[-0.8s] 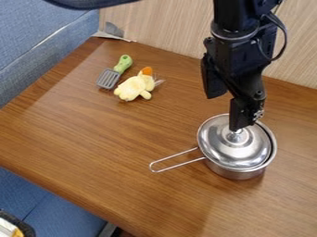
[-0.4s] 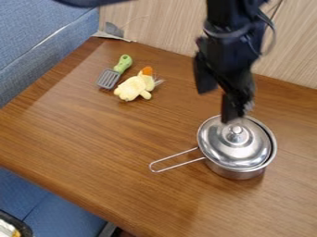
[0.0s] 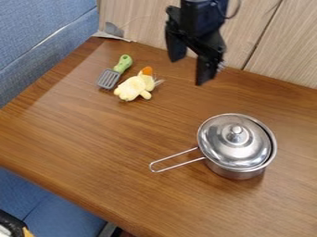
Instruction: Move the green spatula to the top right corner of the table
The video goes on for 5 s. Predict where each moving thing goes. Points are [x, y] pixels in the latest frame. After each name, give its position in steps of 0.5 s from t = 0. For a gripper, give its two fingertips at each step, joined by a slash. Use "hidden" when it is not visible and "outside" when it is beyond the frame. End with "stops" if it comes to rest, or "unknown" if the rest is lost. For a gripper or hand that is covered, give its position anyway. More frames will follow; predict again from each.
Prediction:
green-handled gray spatula: [114, 73] [114, 73] [114, 73] [114, 73] [115, 73] [107, 70] [121, 59] [167, 35] [216, 51] [258, 75] [258, 91]
black robot gripper: [175, 60]/[200, 84] [140, 55]/[166, 73] [105, 49]/[133, 62] [105, 61]/[133, 73] [108, 70]/[129, 77] [104, 67]/[119, 73] [120, 56]/[133, 61] [167, 32]/[179, 38] [216, 48]/[227, 54] [257, 74]/[267, 81] [257, 90]/[268, 97]

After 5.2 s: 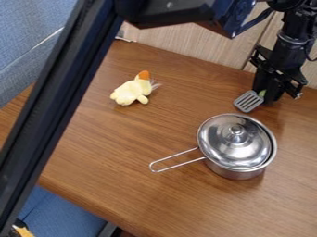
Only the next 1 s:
black robot gripper: [257, 95]/[268, 103] [253, 92]/[269, 106] [250, 74]/[275, 95]

